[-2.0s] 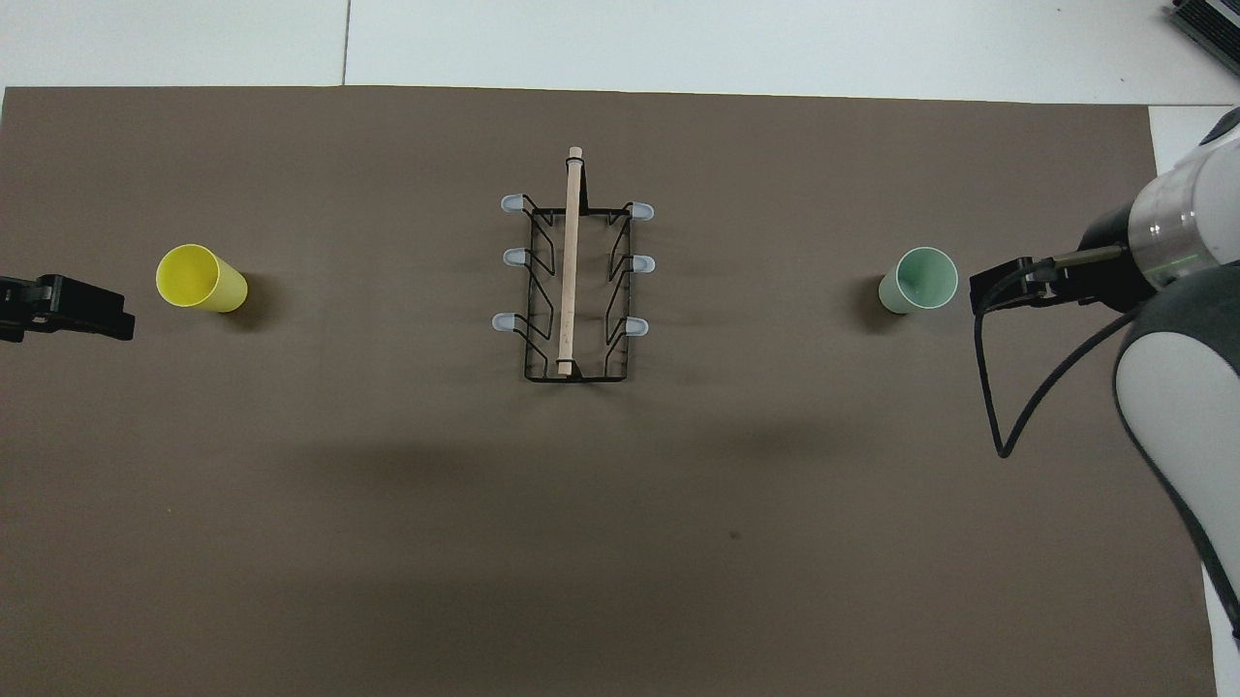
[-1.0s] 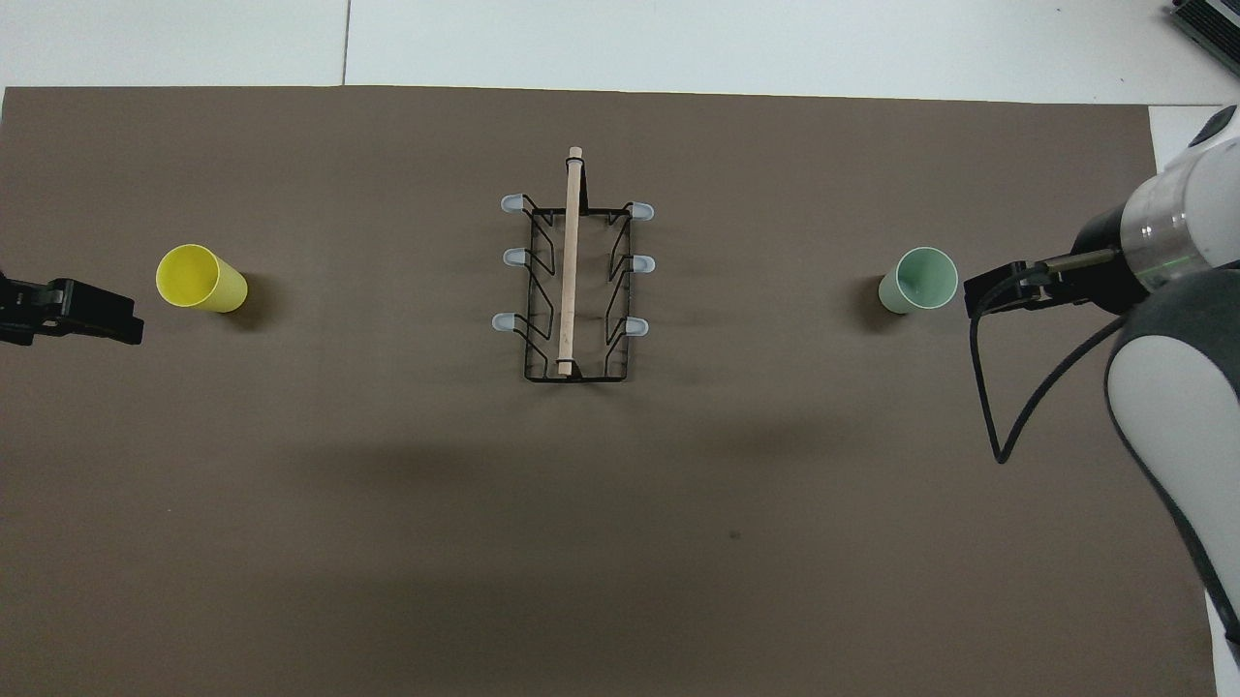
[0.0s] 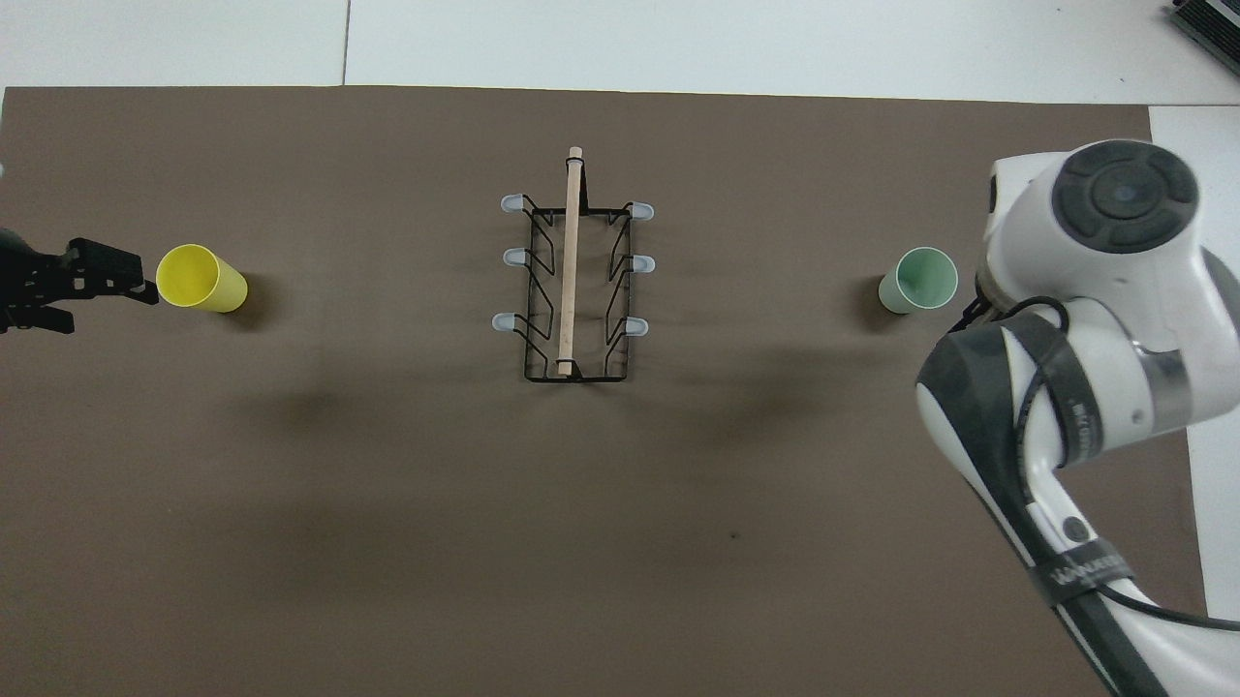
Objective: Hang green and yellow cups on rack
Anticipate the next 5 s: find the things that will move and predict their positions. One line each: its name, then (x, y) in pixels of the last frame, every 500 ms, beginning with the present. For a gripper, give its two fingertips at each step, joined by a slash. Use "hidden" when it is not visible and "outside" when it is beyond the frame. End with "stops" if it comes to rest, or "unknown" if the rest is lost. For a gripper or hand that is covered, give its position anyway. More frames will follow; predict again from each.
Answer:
yellow cup: (201, 279) (201, 279) (201, 279) (201, 279) (201, 279) (201, 279) (201, 279) (205, 277) (236, 256) (269, 214) (301, 212)
robot's left gripper: (140, 285)/(65, 320) (138, 224)/(91, 289) (106, 219)/(83, 287) (102, 245)/(105, 312) (125, 275)/(139, 337) (159, 283)/(188, 336) (197, 263)/(232, 312) (202, 250)/(239, 305) (254, 235)/(280, 275) (260, 179)/(285, 227) (301, 170)/(308, 225)
robot's right gripper: (1006, 269)/(949, 332) (948, 248)/(917, 317) (903, 235)/(897, 306) (874, 239)/(877, 306) (870, 251)/(878, 315) (871, 254)/(882, 317) (879, 259)/(892, 323) (883, 265)/(897, 328) (891, 266)/(908, 328) stops

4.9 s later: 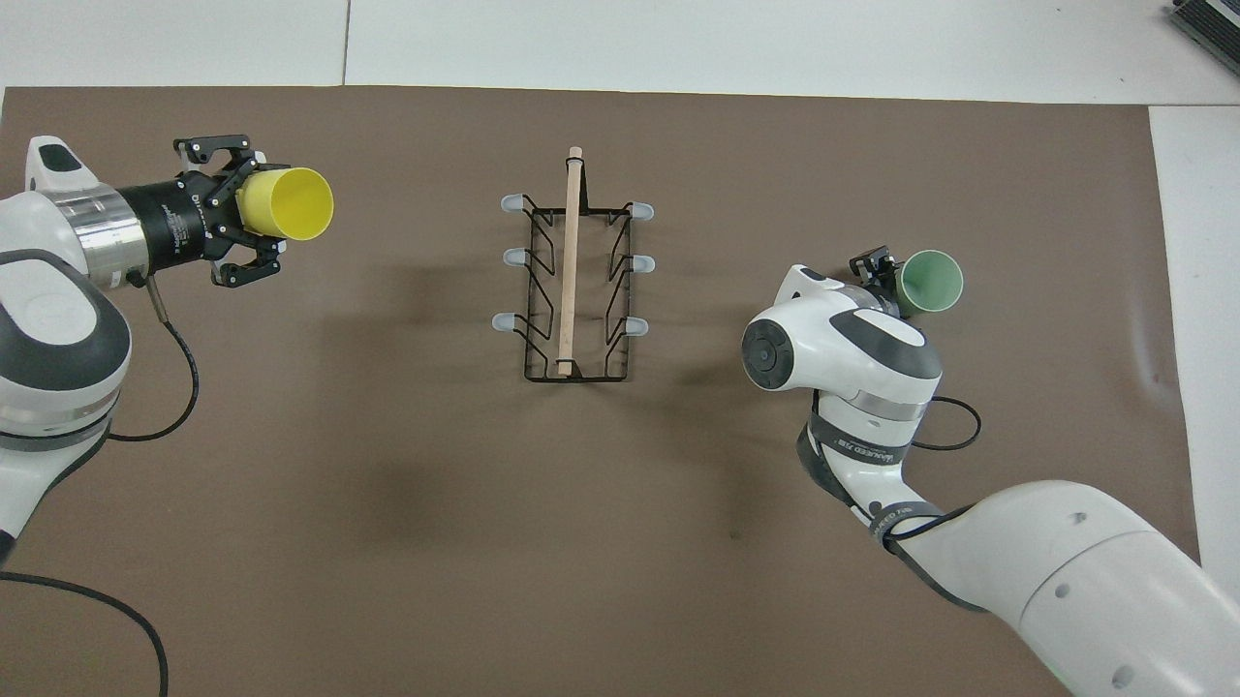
yellow cup: (285, 203) (377, 251) (448, 282) (486, 307) (480, 318) hidden (513, 323) stops
green cup: (926, 285) (932, 288) (938, 291) (943, 292) (951, 288) (960, 281) (945, 285) hidden (829, 286) (791, 262) (754, 197)
robot's left gripper: (283, 165)/(296, 220) (384, 210)/(363, 257) (462, 240)/(429, 281) (495, 290)/(460, 331) (517, 289)/(464, 347) (524, 284)/(466, 340) (462, 259)/(390, 301) (339, 238)/(255, 265) (193, 267)/(98, 279) (88, 279)/outside (95, 301)/outside
robot's right gripper: (900, 266)/(918, 328) (905, 269)/(923, 328) (911, 273)/(925, 318) (912, 272)/(927, 315) (920, 265)/(936, 309) (929, 259)/(941, 306) (897, 261)/(903, 312) (865, 266)/(857, 322) (807, 243)/(780, 300) (775, 209)/(738, 269) (745, 141)/(702, 205)

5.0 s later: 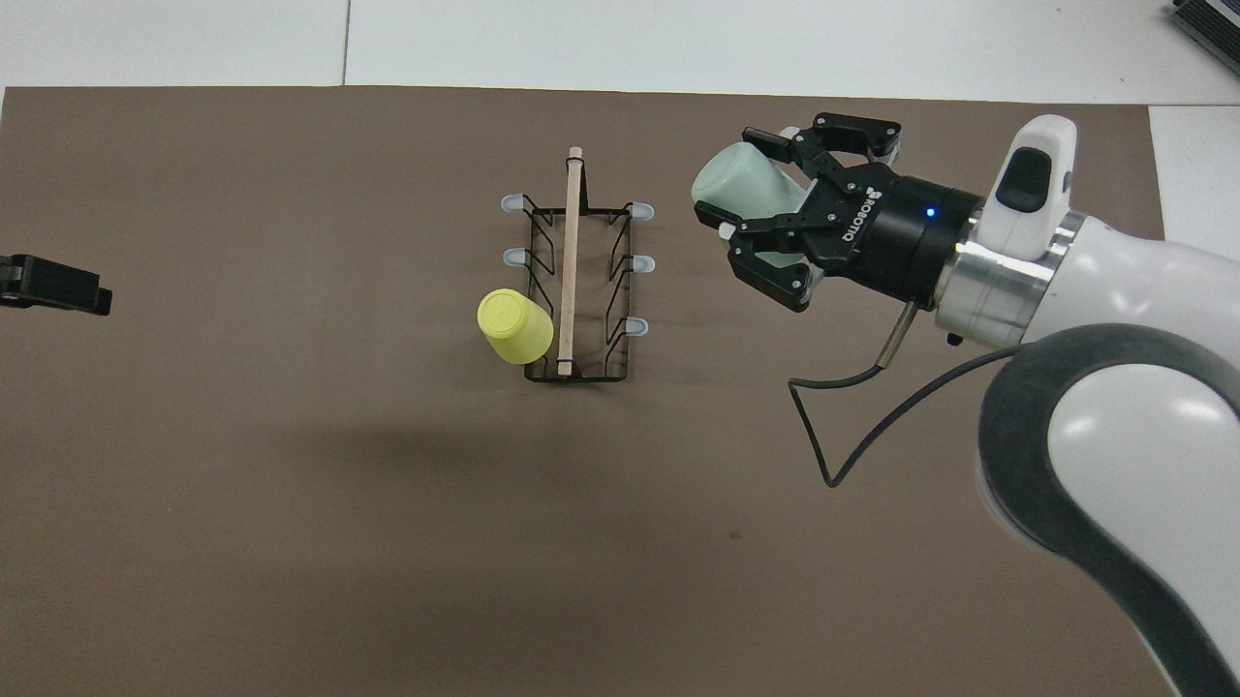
green cup: (754, 197) (749, 194) (748, 198) (705, 225) (677, 258) (653, 311) (641, 317) (621, 305) (611, 287) (624, 267) (612, 267)
robot's right gripper: (746, 142)/(702, 206) (745, 124)/(699, 188) (747, 129)/(703, 189) (714, 151)/(674, 209) (660, 231)/(622, 284) (652, 267)/(617, 318) (637, 279)/(603, 327) (620, 264)/(586, 311) (609, 243)/(572, 290) (625, 223)/(586, 269) (610, 223)/(573, 266)

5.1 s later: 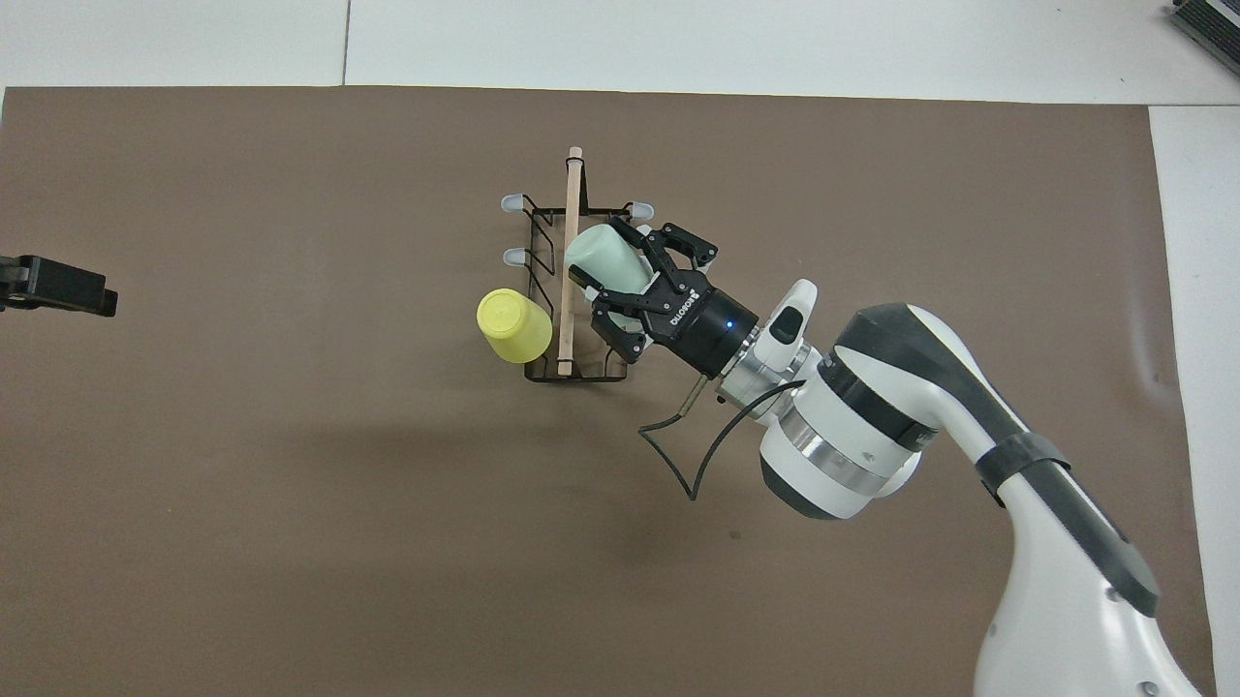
green cup: (610, 267) (593, 290) (604, 310) (621, 341) (620, 345) (622, 345) (628, 337) stops
robot's right gripper: (609, 224)/(572, 267) (592, 252)/(556, 295) (610, 274)/(577, 318) (650, 312)/(619, 356) (659, 329)/(628, 373) (645, 315)/(613, 358) (651, 308)/(605, 372) (652, 262)/(602, 331) (714, 201)/(672, 287) (808, 255)/(798, 354) (833, 333)/(826, 426)

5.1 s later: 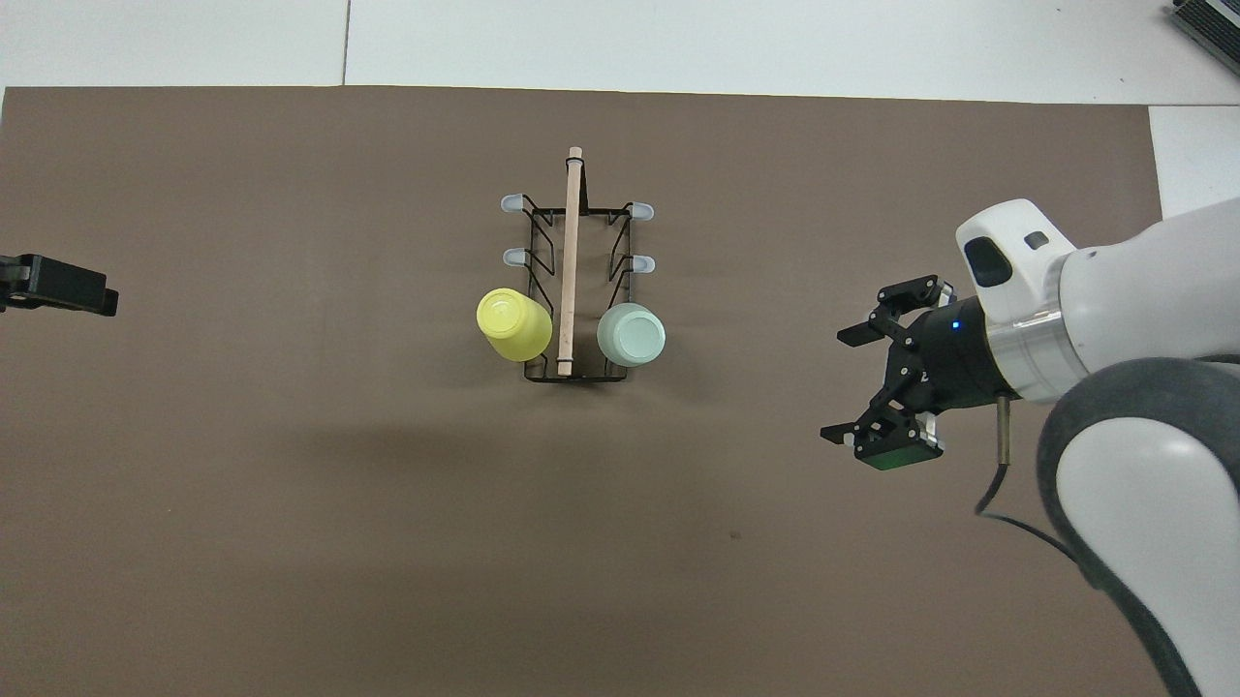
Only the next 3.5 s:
robot's right gripper: (846, 343)/(830, 430) (947, 375)/(896, 439) (943, 409)/(860, 438) (1005, 398)/(920, 415) (1027, 371)/(937, 370) (1050, 363)/(954, 357) (1048, 335)/(948, 328) (1060, 323)/(961, 314)

